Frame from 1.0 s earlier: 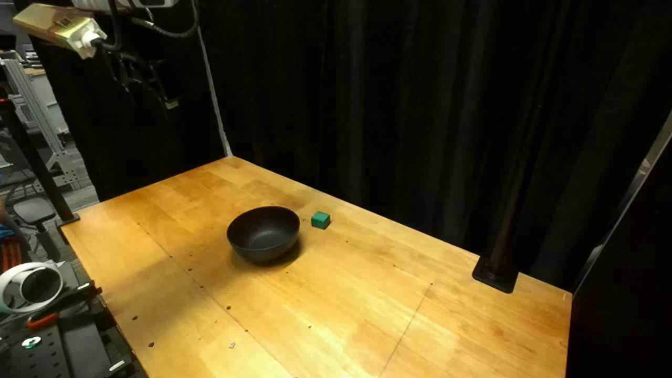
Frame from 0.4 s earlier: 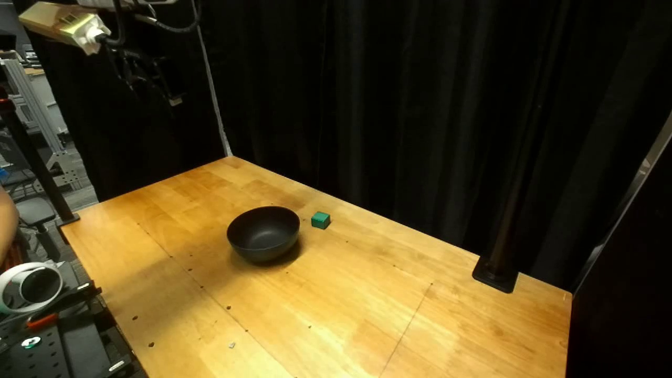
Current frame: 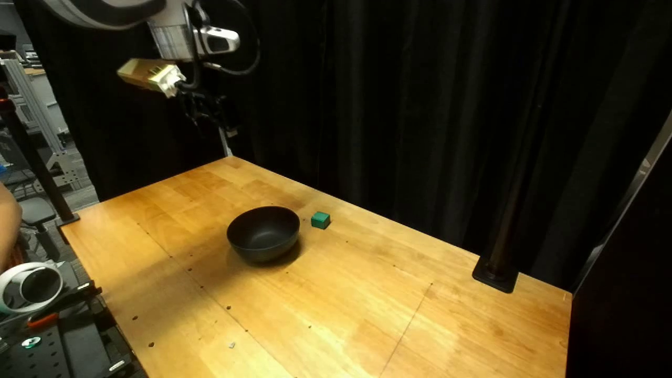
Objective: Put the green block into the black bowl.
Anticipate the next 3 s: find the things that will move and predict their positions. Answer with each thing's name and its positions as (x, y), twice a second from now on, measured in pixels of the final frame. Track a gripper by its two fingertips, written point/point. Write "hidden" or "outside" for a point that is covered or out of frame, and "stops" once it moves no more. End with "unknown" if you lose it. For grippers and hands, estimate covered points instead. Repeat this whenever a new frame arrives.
green block: (320, 220) (320, 220) (320, 220) (320, 220) (319, 220) (313, 200) (307, 175)
gripper: (234, 146)/(209, 138) (298, 181)/(277, 172) (326, 205)/(307, 194) (331, 220)/(312, 209) (331, 226)/(316, 216) (329, 220)/(320, 214) (319, 181)/(310, 175)

